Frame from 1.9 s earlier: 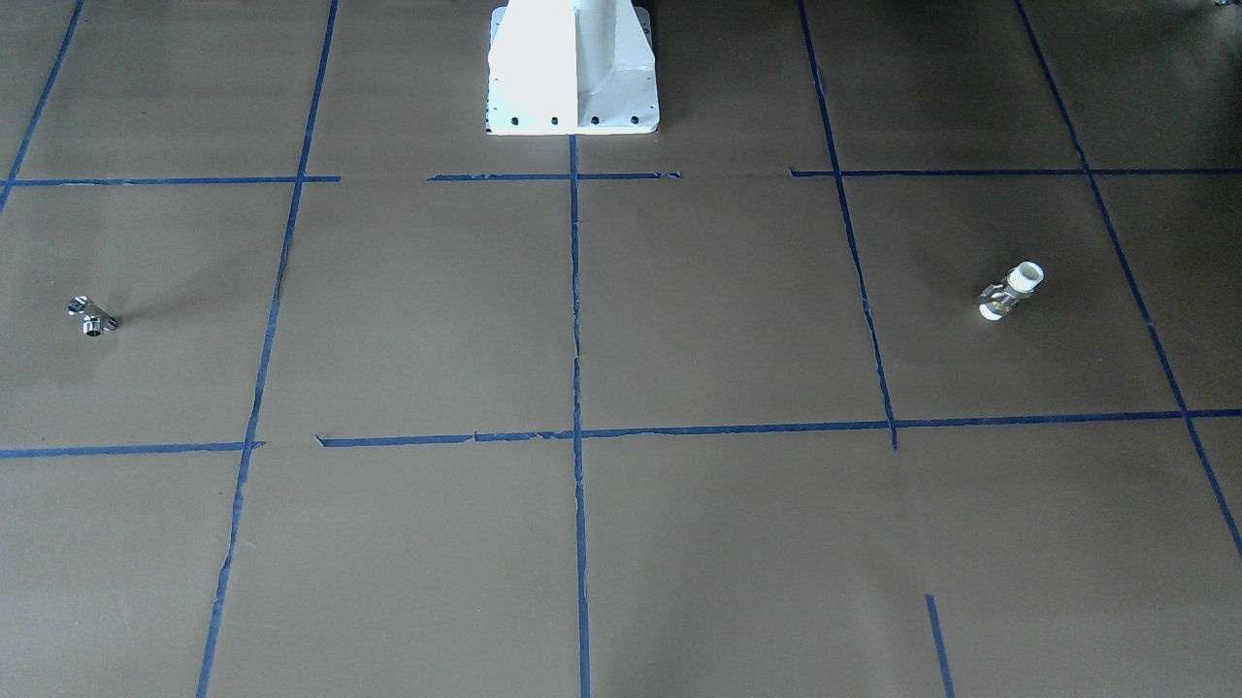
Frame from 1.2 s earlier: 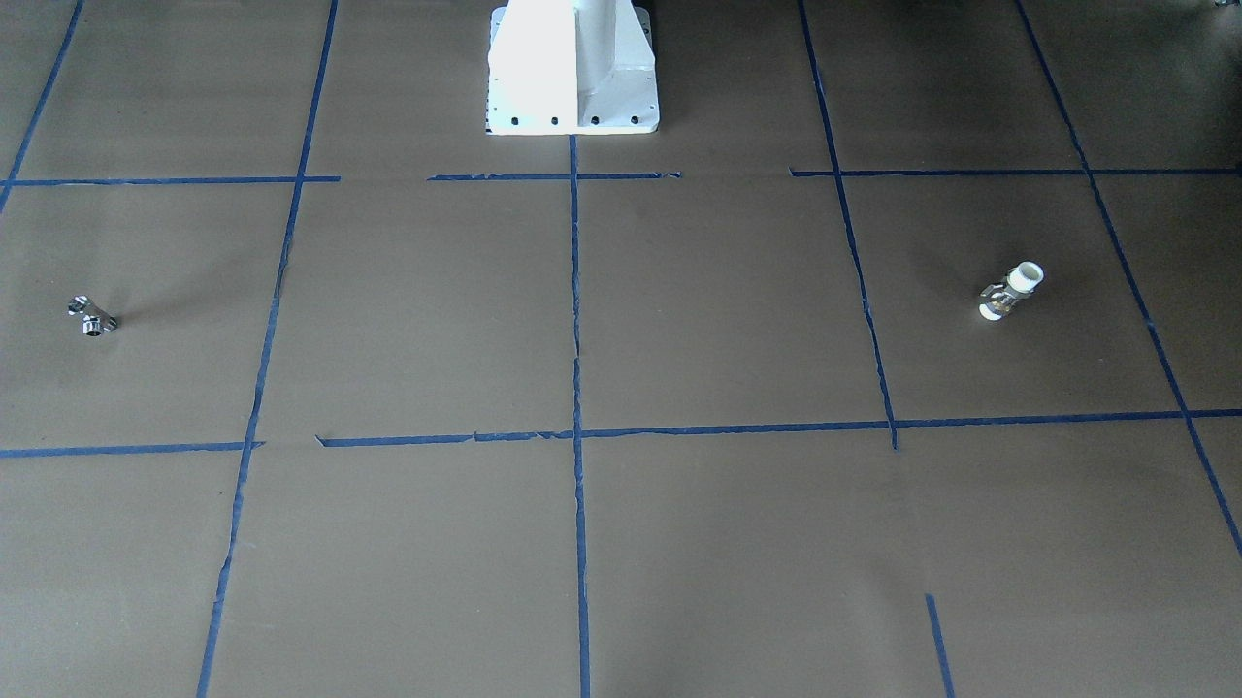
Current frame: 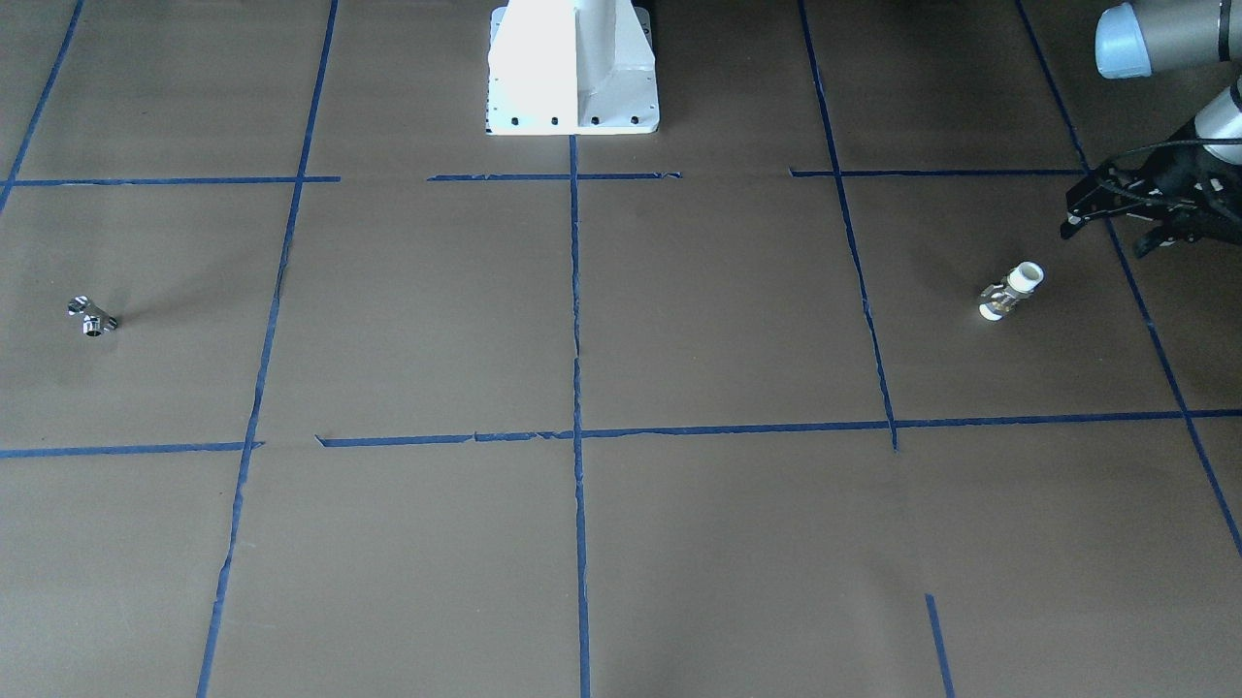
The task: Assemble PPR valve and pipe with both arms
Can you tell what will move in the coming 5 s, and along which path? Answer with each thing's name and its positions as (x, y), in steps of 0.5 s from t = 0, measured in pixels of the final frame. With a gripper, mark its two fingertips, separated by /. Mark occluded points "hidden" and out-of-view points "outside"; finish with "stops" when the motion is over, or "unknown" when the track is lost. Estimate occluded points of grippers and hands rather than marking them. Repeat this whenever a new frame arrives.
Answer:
white and brass PPR valve: (1009, 291) (1009, 291) (1009, 291) (1009, 291) (1009, 291) (989, 289) (951, 285) (855, 266) (696, 231) (625, 240) (587, 263)
robot's left gripper: (1134, 251)/(1066, 235) (1084, 277)/(1017, 258) (1062, 280)/(998, 260) (1053, 290)/(998, 273) (1040, 290)/(1005, 279) (1033, 286)/(1007, 278) (1010, 277)/(985, 269) (877, 269)/(852, 262) (711, 228)/(685, 227) (634, 216)/(608, 218) (602, 253)/(576, 256)

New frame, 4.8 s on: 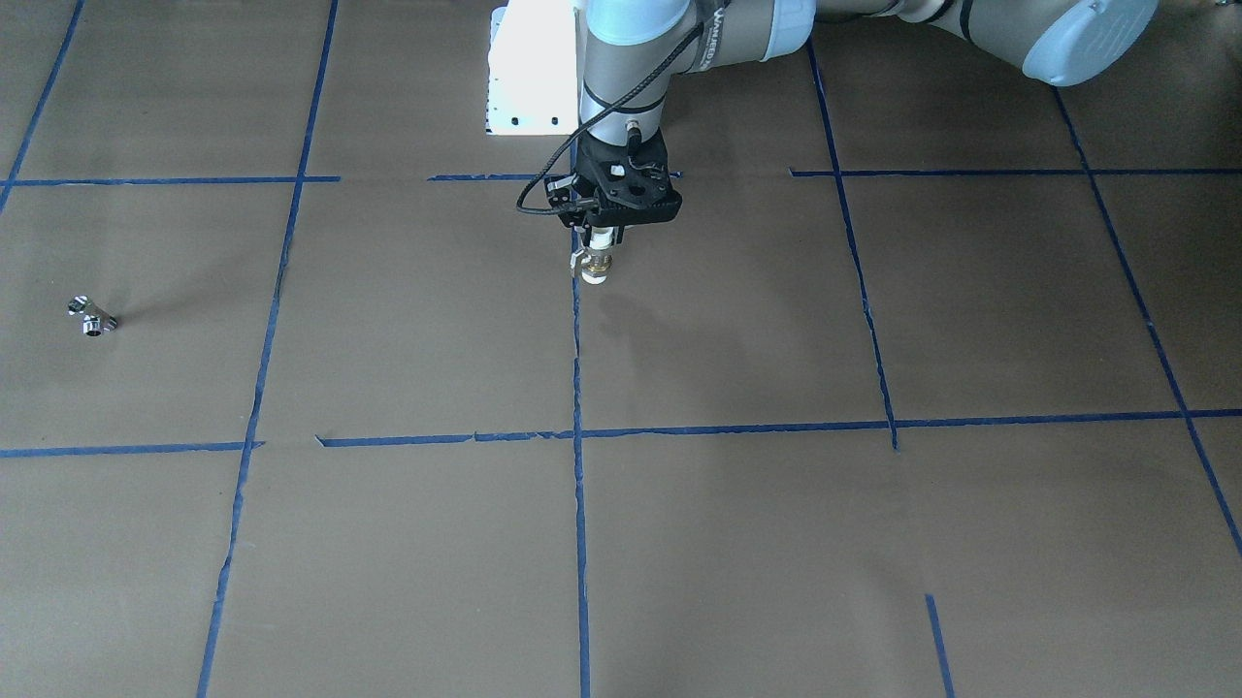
white and brass PPR valve: (598, 254) (577, 272) (573, 281) stops
robot's left gripper: (614, 242)/(588, 244) (590, 260)/(564, 264) (591, 273)/(564, 277) (584, 275)/(558, 279) (585, 275)/(559, 279) (586, 275)/(560, 279) (593, 273)/(556, 278) (592, 258)/(543, 263) (619, 234)/(564, 236) (643, 224)/(587, 225) (644, 223)/(588, 224)
robot's right gripper: outside outside outside outside outside outside outside outside (1, 231)/outside (62, 274)/outside (107, 298)/(38, 318)

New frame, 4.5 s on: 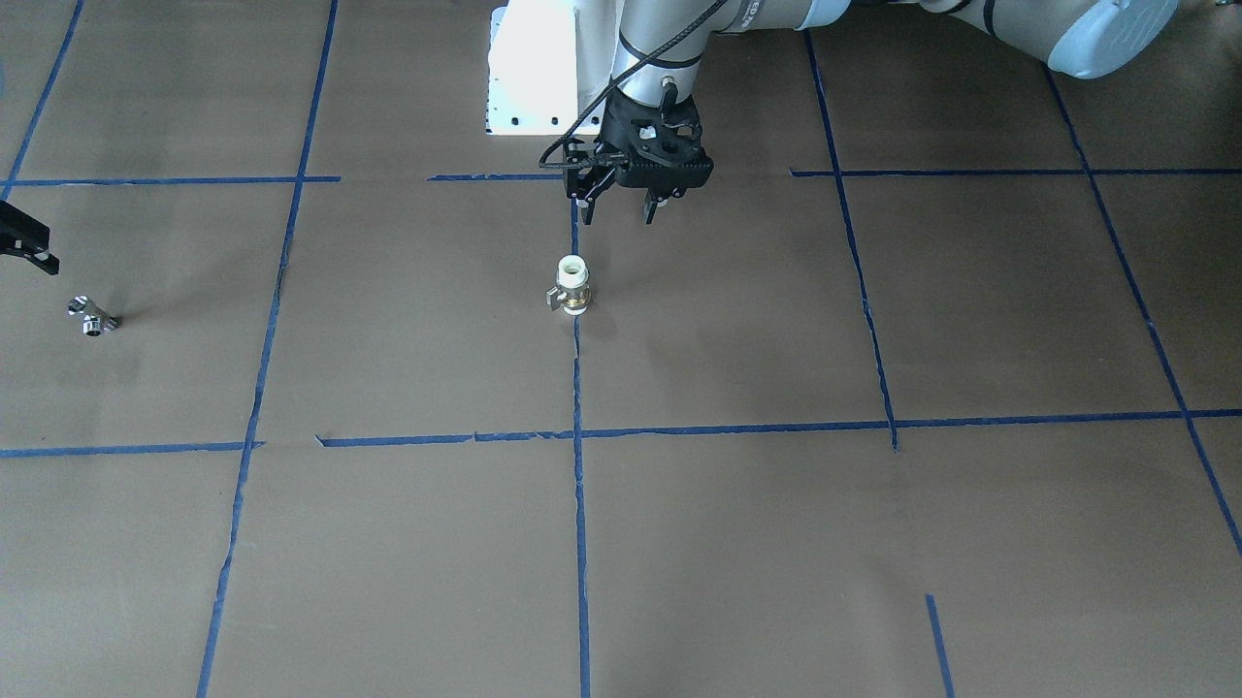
small chrome pipe fitting: (91, 316) (91, 316) (91, 316) (91, 316) (117, 302) (276, 277) (450, 252) (545, 241) (553, 245) (560, 249) (565, 252)
robot's left gripper: (642, 224)/(587, 225) (644, 223)/(588, 224) (644, 224)/(589, 225) (644, 224)/(589, 225) (644, 224)/(589, 225) (664, 222)/(609, 223) (713, 217)/(660, 217) (728, 221)/(675, 223) stops
robot's right gripper: (58, 270)/outside (105, 298)/(35, 318) (123, 298)/(56, 318) (113, 307)/(82, 316) (132, 296)/(110, 303) (310, 240)/(290, 245) (505, 219)/(483, 218) (583, 240)/(561, 236) (588, 244)/(566, 239) stops

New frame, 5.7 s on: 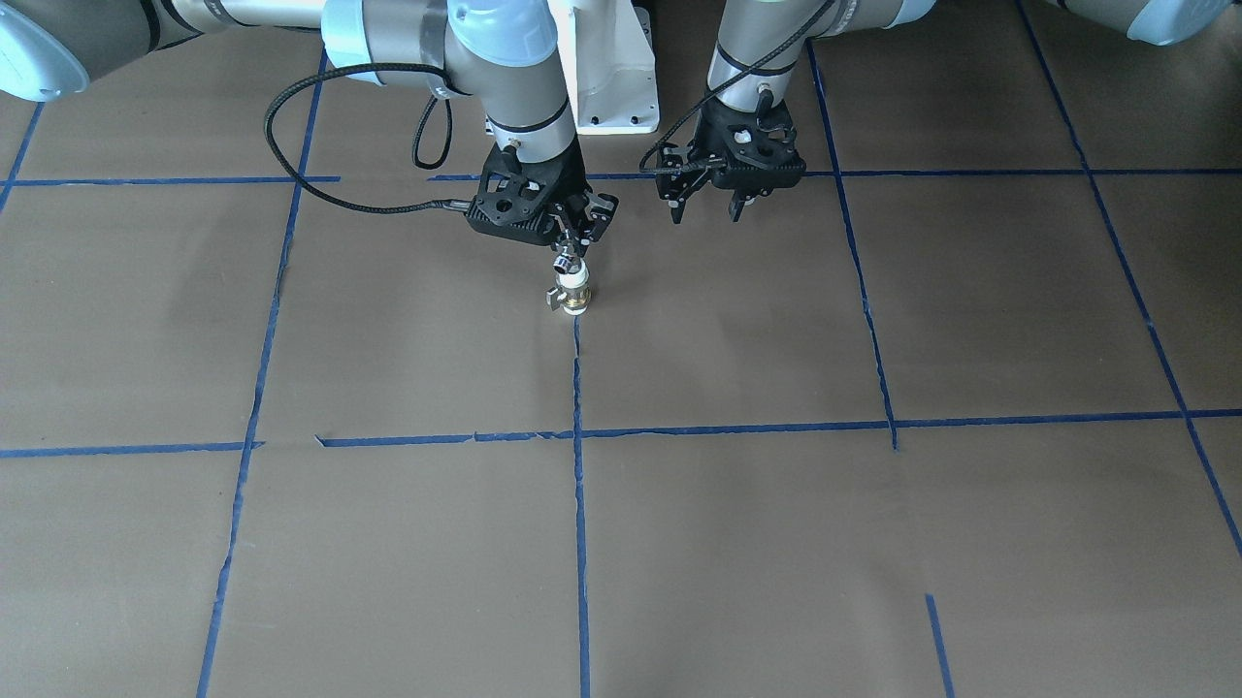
robot's left gripper: (729, 221)/(676, 223) (729, 221)/(676, 223) (730, 220)/(676, 222) (742, 223)/(689, 226) (805, 234)/(752, 236) (943, 235)/(876, 231) (1107, 231)/(1031, 221) outside/(1203, 210) outside outside outside
robot's right gripper: (587, 250)/(565, 246) (588, 253)/(562, 247) (607, 253)/(546, 240) (567, 231)/(499, 222) (413, 229)/(344, 221) (211, 256)/(133, 254) (9, 263)/outside outside outside outside outside

